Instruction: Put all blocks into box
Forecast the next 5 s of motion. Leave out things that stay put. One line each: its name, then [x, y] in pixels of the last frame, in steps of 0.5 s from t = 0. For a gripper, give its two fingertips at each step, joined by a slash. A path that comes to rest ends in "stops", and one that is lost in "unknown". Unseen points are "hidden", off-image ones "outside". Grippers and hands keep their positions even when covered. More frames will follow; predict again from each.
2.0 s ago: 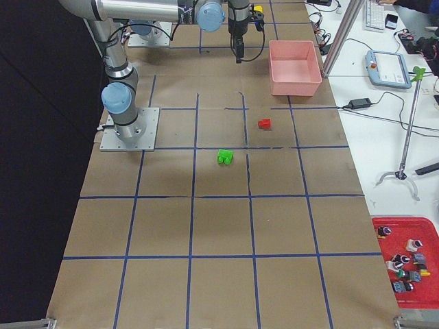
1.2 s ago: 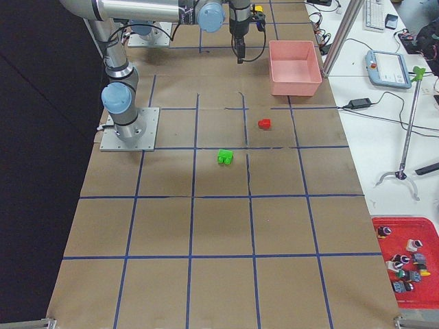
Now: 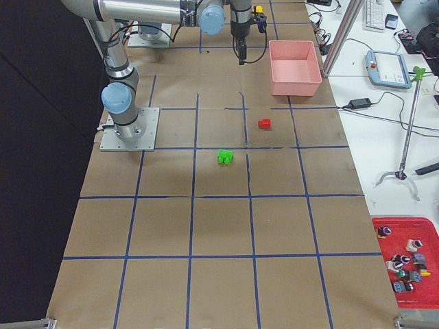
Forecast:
blue block: hidden hidden hidden hidden [217, 16] [217, 16] [217, 16] [217, 16] [217, 16] [217, 14] [224, 5]
robot's left gripper: outside outside outside [225, 0]/[222, 6] [227, 7]/[223, 13] [226, 13]/[223, 19] [224, 15]/[220, 21] [222, 18]/[219, 22] [222, 18]/[219, 22] [221, 17]/[219, 21] [228, 4]/[226, 9]
robot's right gripper: [239, 52]/[242, 65] [239, 53]/[242, 66] [241, 61]/[247, 75] [242, 85]/[249, 100] [228, 124]/[231, 142] [220, 136]/[220, 153] [221, 138]/[218, 155] [227, 142]/[225, 159] [229, 145]/[228, 162] [227, 147]/[226, 164] [224, 151]/[222, 167]

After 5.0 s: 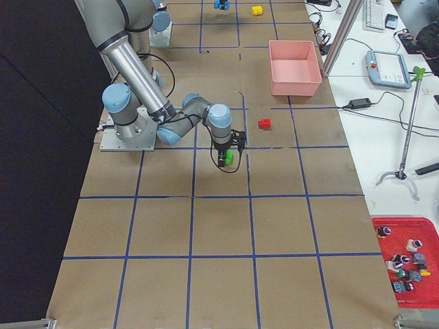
green block: [225, 157] [236, 154] [246, 151] [257, 148] [274, 127] [288, 104] [286, 82] [285, 65] [286, 67] stops
blue block: [222, 5] [242, 5] [262, 6] [282, 7] [286, 28] [288, 46] hidden hidden hidden [286, 60] [286, 60]
robot's left gripper: [227, 6]/[225, 11] outside outside [287, 6]/[288, 11] [292, 37]/[294, 42] [291, 45]/[295, 52] [293, 33]/[298, 40] [289, 4]/[293, 11] outside outside outside
robot's right gripper: [224, 151]/[222, 167] [224, 154]/[223, 165] [229, 154]/[227, 165] [255, 146]/[256, 158] [283, 119]/[289, 129] [286, 104]/[294, 113] [287, 83]/[295, 93] [283, 57]/[291, 66] [291, 45]/[298, 52] [289, 40]/[300, 51] [295, 57]/[306, 70]

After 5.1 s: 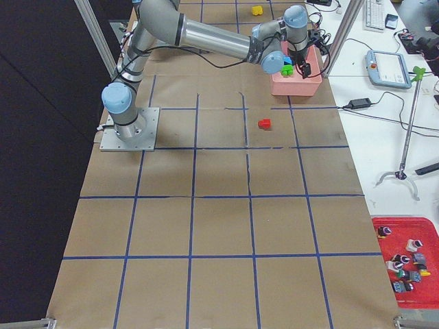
red block: [264, 124] [264, 124] [264, 124] [264, 124] [265, 124] [268, 122] [278, 110] [289, 97] [298, 85] [297, 73] [296, 61]
yellow block: [257, 10] [257, 10] [257, 10] [257, 10] hidden hidden hidden hidden [294, 38] [293, 48] [292, 57]
robot's left gripper: outside/[268, 2] [261, 6]/[265, 12] [256, 9]/[260, 16] [256, 9]/[259, 15] [256, 8]/[259, 12] outside/[264, 0] outside [292, 17]/[294, 22] [292, 38]/[294, 43] [292, 35]/[296, 42] [285, 10]/[288, 16]
robot's right gripper: [295, 66]/[305, 78] [281, 100]/[286, 113] [268, 114]/[270, 128] [266, 117]/[266, 131] [263, 121]/[263, 132] [264, 124]/[264, 129] [282, 113]/[284, 119] [298, 92]/[302, 96] [296, 88]/[300, 92] [295, 89]/[299, 92] [292, 71]/[295, 75]

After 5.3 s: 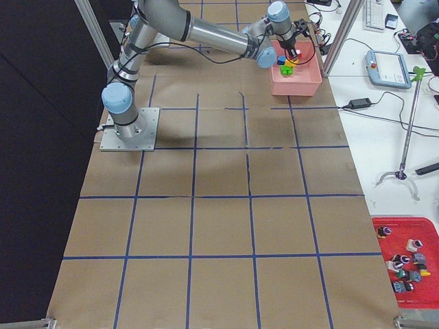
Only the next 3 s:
robot's left gripper: outside/[275, 3] outside outside stops
robot's right gripper: [293, 56]/[295, 61] [297, 45]/[302, 52] [295, 41]/[303, 54] [294, 46]/[301, 58] [268, 42]/[272, 56] [237, 38]/[240, 52] [227, 47]/[230, 60]

